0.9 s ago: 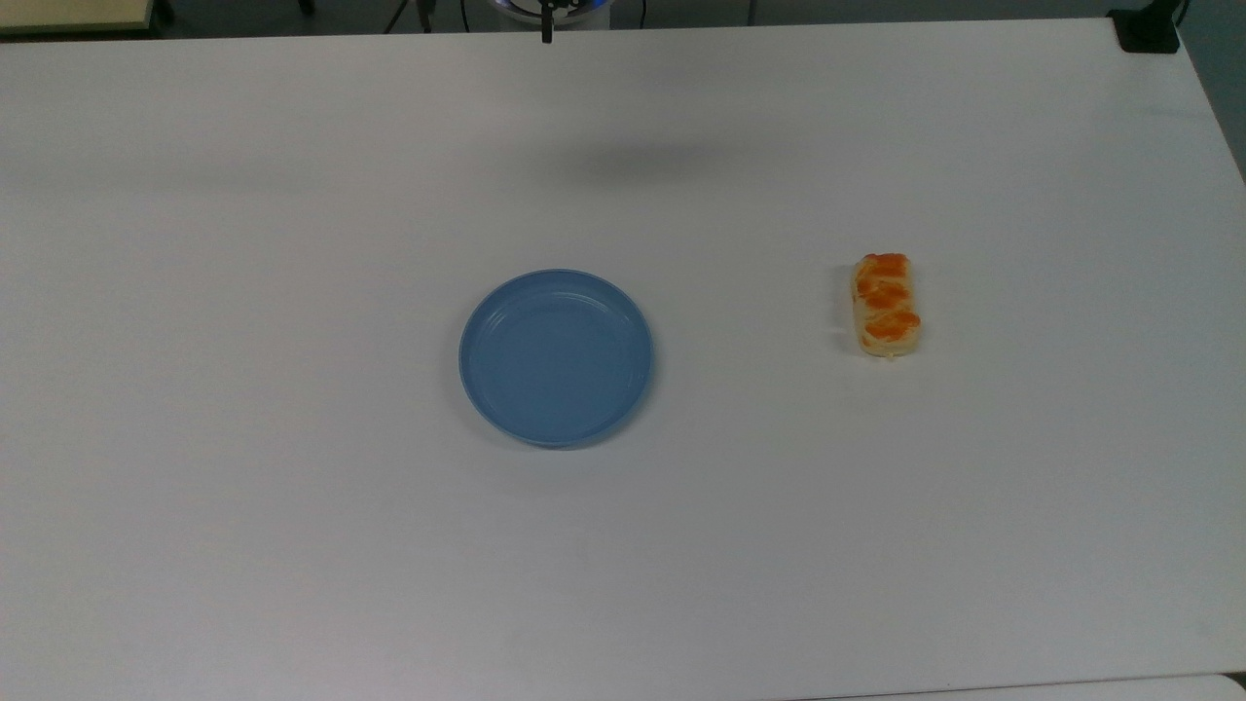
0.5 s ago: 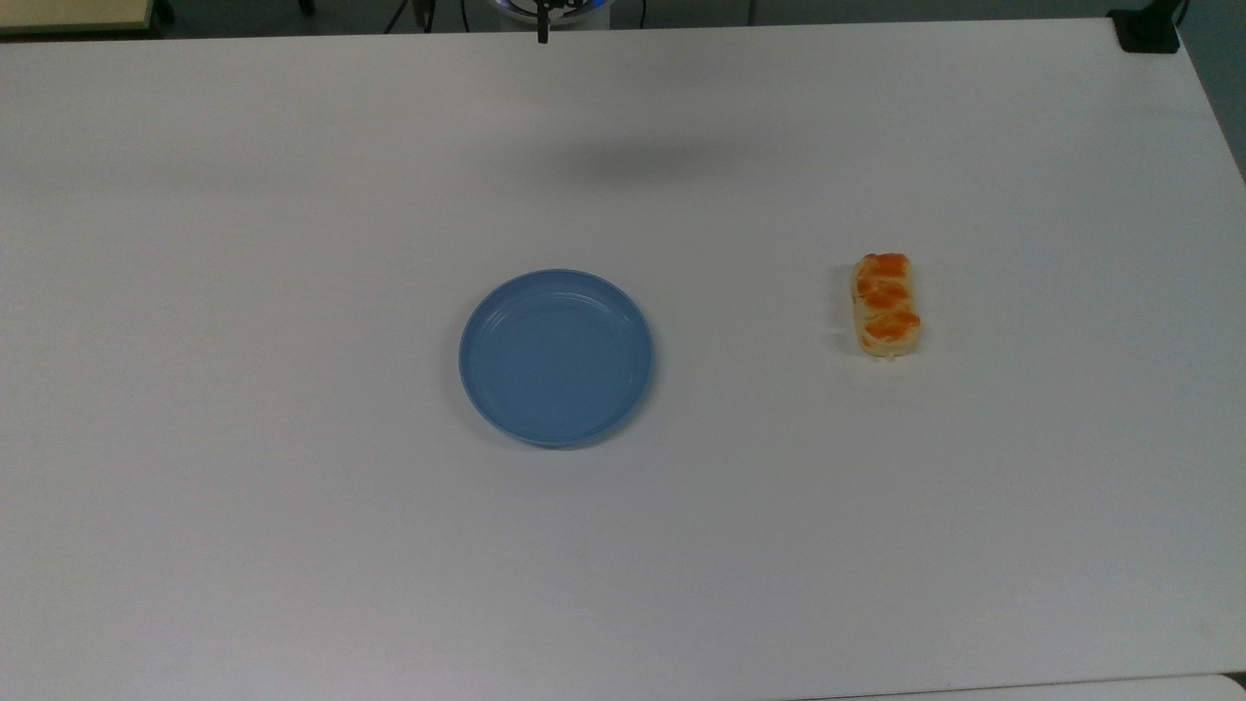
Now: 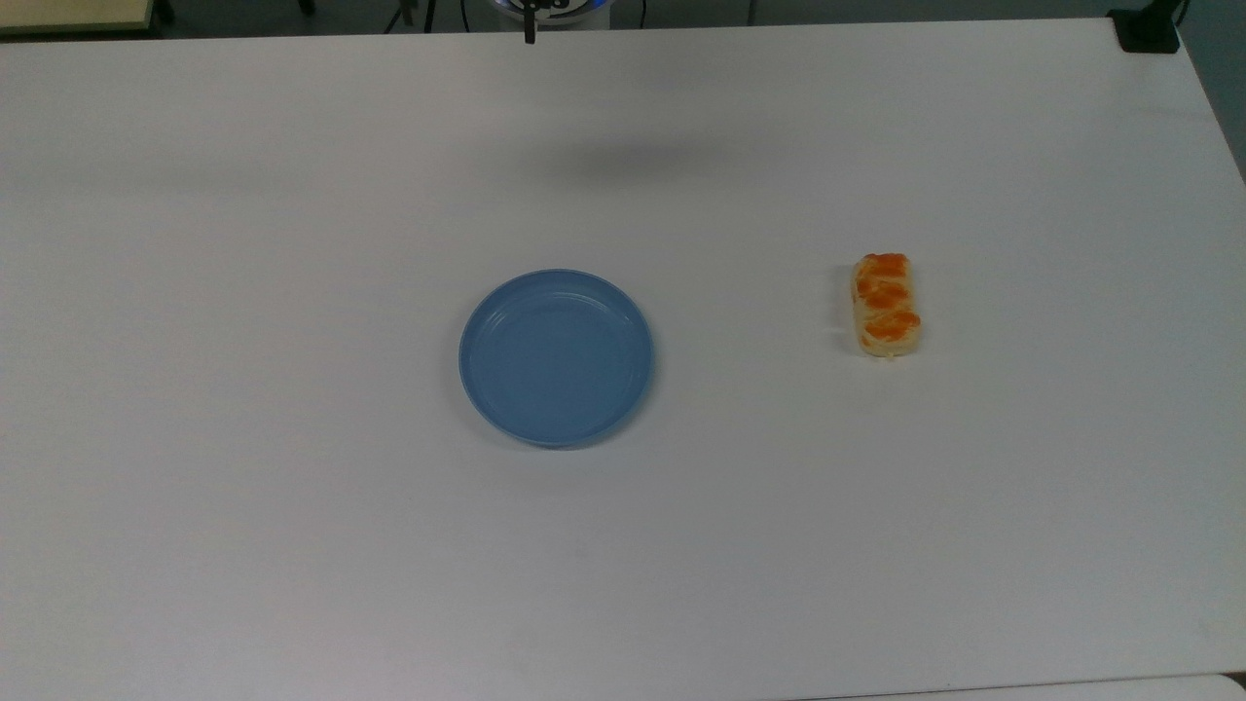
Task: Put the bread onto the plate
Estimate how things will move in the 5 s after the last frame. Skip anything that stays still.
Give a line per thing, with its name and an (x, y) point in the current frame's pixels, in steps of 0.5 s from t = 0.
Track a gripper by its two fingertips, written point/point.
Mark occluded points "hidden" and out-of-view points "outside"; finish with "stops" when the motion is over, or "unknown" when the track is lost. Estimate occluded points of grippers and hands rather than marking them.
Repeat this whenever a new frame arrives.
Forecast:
golden bread: (886, 306) (886, 306) (886, 306) (886, 306) (886, 306) (886, 306) (882, 309) (868, 315) (819, 314) (620, 335) (582, 349)
gripper: (419, 20)/(527, 37) (472, 36)/(580, 45) (640, 101)/(743, 107) (777, 215)/(867, 223) (833, 265)/(916, 266) (859, 279)/(942, 281) (858, 288)/(926, 289) (853, 302)/(896, 304) (811, 295)/(845, 296) (584, 315)/(620, 314) (532, 323)/(567, 321)

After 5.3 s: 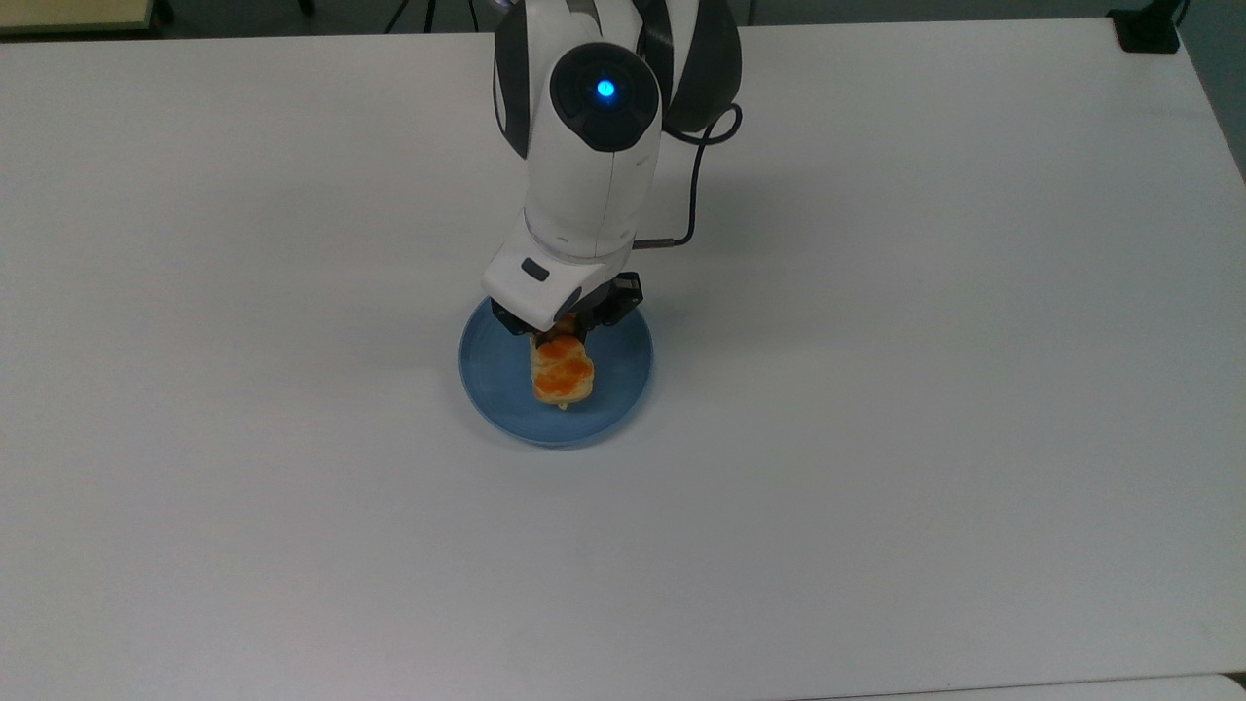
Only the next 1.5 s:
gripper: (542, 336)/(577, 333) (524, 342)/(601, 336) (481, 252)/(580, 257) (436, 102)/(544, 115)

